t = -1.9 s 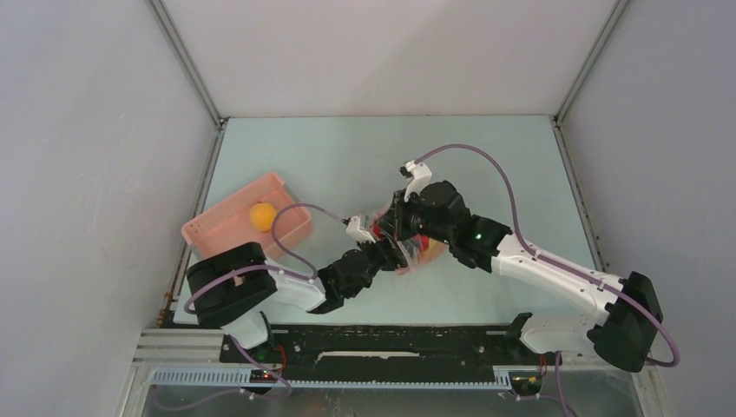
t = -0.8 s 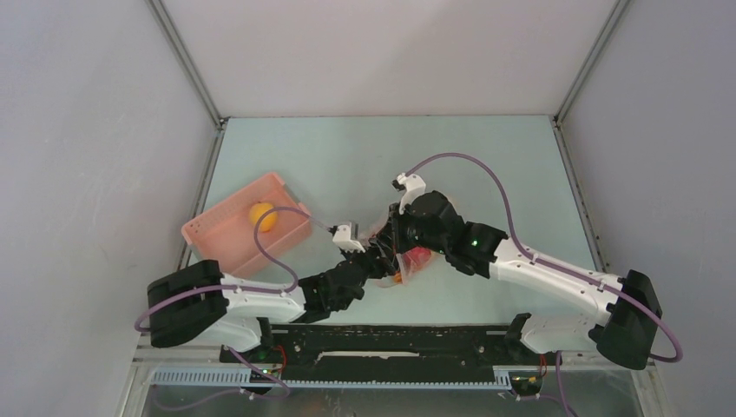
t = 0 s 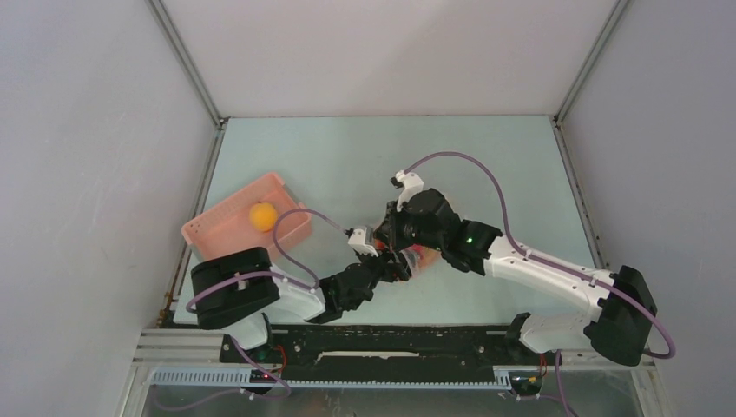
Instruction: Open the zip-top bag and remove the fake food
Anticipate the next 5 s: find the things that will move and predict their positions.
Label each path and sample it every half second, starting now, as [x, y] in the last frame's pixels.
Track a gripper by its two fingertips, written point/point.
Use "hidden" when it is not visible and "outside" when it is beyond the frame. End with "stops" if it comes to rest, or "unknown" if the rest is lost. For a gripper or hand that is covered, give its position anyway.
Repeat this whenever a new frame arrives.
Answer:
red toy tomato: [386, 244] [388, 245] [390, 245] [391, 246] [346, 232] [283, 211] hidden [287, 218] stops
red-yellow toy apple: [413, 248] [413, 248] [411, 249] hidden [394, 244] stops
yellow-white toy cabbage: [427, 211] [428, 210] [418, 214] stops
robot's left gripper: [395, 249]/[417, 251] [401, 248]/[417, 251] [393, 249]/[410, 252] [387, 253]/[403, 256] [336, 230]/[355, 233] [262, 219]/[282, 208] [267, 225]/[285, 213] [263, 218]/[285, 199] [283, 222]/[305, 208] [337, 243]/[358, 241] [382, 258]/[401, 263]
robot's right gripper: [374, 234]/[374, 234] [371, 237]/[371, 237] [387, 235]/[387, 235] [410, 231]/[410, 231] [416, 230]/[416, 230] [417, 230]/[417, 230] [417, 230]/[417, 230] [417, 230]/[417, 230] [417, 230]/[417, 230] [409, 231]/[409, 231] [403, 234]/[403, 234]

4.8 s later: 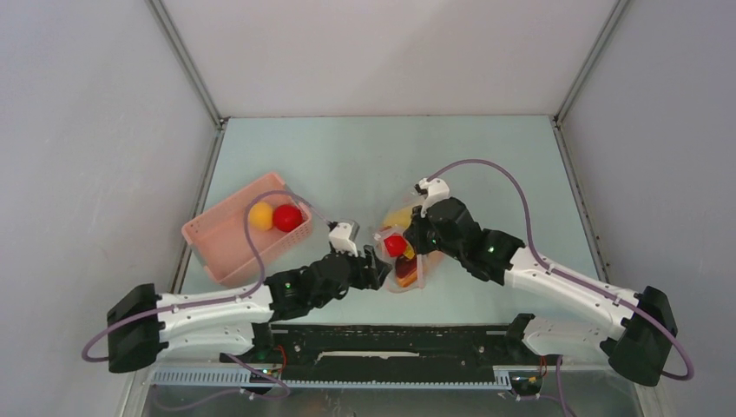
red-yellow toy apple: [393, 245] [397, 242] [395, 239] [385, 229] [385, 227] [387, 225] [388, 224] [387, 223] [383, 227] stops
maroon and orange toy meat slice: [419, 260] [420, 259] [419, 255] [416, 250] [414, 248] [416, 245] [416, 243] [415, 245] [412, 257] stops
robot's left gripper: [369, 260]/[390, 265] [398, 254]/[416, 260] [380, 249]/[398, 249] [367, 249]/[383, 245] [368, 238]/[384, 233] [371, 234]/[390, 227] [370, 231]/[387, 224] [368, 232]/[385, 224] [364, 232]/[381, 223] stops
robot's right gripper: [405, 234]/[405, 234] [400, 233]/[400, 233] [397, 235]/[397, 235] [375, 241]/[375, 241] [373, 235]/[373, 235] [377, 218]/[397, 212] [423, 184]/[445, 184] [446, 213]/[448, 213] [445, 235]/[451, 235] [427, 199]/[443, 197] [406, 209]/[418, 206]

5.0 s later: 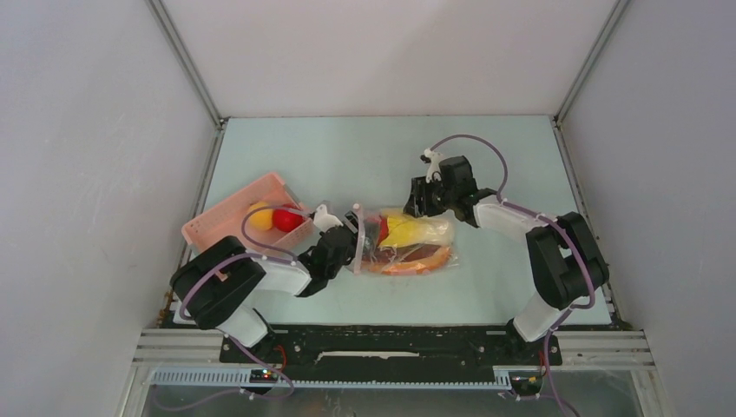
red-yellow toy apple: [383, 228] [383, 228] [381, 228] [361, 236] [337, 257] [351, 253] [370, 239] [374, 236] [372, 236] [366, 239] [363, 241]
robot's left gripper: [362, 236]/[378, 225] [366, 231]/[383, 220] [364, 231]/[379, 221] [343, 239]/[362, 232] [314, 243]/[322, 241] [311, 250]/[338, 245] [332, 250]/[358, 245] [343, 250]/[368, 246] [349, 243]/[374, 239] [357, 234]/[382, 229] [356, 238]/[378, 234]

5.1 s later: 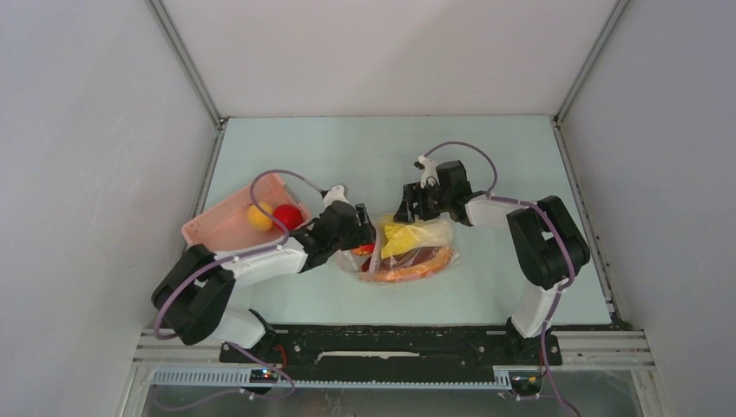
red-yellow toy apple: [362, 242] [341, 248] [295, 247] [255, 233] [253, 241] hidden [250, 249] stops
robot's left gripper: [352, 237]/[375, 232] [334, 243]/[358, 240] [278, 239]/[303, 231] [238, 233]/[258, 216] [247, 233]/[271, 213] [274, 222]/[302, 211] [314, 248]/[336, 243] [334, 263]/[350, 260] [344, 263]/[359, 260] [352, 269]/[361, 265] [342, 262]/[349, 257]
robot's right gripper: [395, 217]/[411, 213] [395, 217]/[412, 213] [395, 217]/[412, 213] [396, 216]/[413, 212] [395, 216]/[412, 212] [391, 213]/[415, 203] [369, 254]/[393, 238] [354, 274]/[376, 259] [363, 273]/[363, 273] stops

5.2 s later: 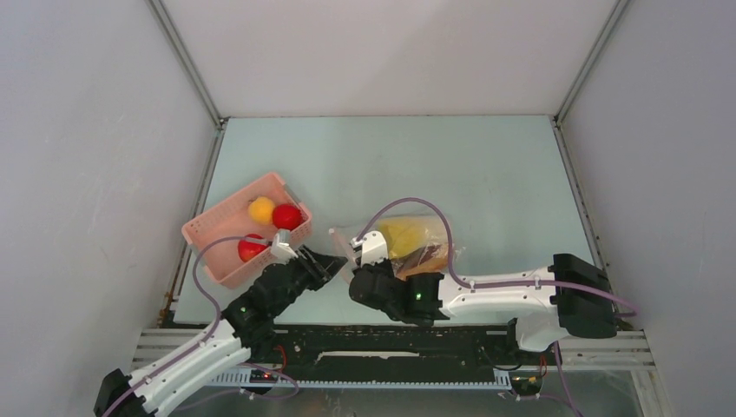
maroon and orange toy meat slice: [411, 262] [408, 265] [408, 266] [410, 269] [408, 271] [406, 273] [404, 275] [401, 272] [393, 271] [367, 269] [310, 246]
robot's left gripper: [339, 263]/[345, 259] [345, 272]/[352, 268] [352, 275]/[361, 270] [359, 283]/[369, 279] [363, 285]/[373, 281] [364, 287]/[374, 284] [368, 287]/[378, 284] [373, 286]/[373, 286] [356, 280]/[356, 280] [330, 276]/[330, 276] [275, 261]/[275, 261]
robot's right gripper: [364, 272]/[364, 272] [359, 274]/[359, 274] [360, 276]/[360, 276] [365, 286]/[370, 284] [397, 250]/[417, 246] [441, 256]/[459, 259] [433, 261]/[445, 263] [437, 261]/[442, 262] [444, 260]/[444, 260] [453, 258]/[453, 258] [459, 258]/[459, 258]

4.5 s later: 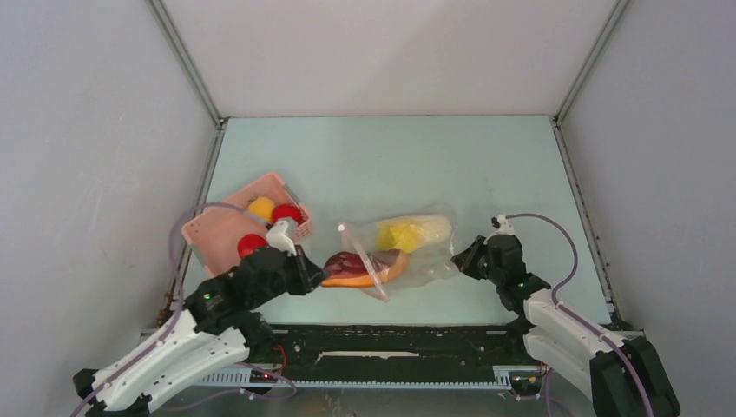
clear zip-top bag: [400, 253] [406, 248] [406, 248] [406, 249] [406, 251] [406, 251] [406, 251] [407, 249] [411, 249] stops
maroon and orange toy meat slice: [365, 268] [305, 244] [248, 230] hidden [232, 213] [235, 222] [238, 227] stops
robot's left gripper: [327, 273]/[327, 273] [270, 261]/[270, 261] [217, 253]/[217, 253] [203, 235]/[203, 235] [214, 235]/[229, 232] [216, 239]/[250, 229] [309, 248]/[332, 244] [358, 258]/[371, 256] [377, 254]/[395, 253] [381, 248]/[401, 254] [393, 247]/[406, 253]
robot's right gripper: [454, 258]/[454, 258] [459, 258]/[459, 258] [459, 259]/[459, 259] [460, 259]/[460, 259] [461, 259]/[461, 259] [460, 260]/[460, 260] [458, 262]/[459, 262] [452, 266]/[452, 266] [446, 269]/[446, 269] stops

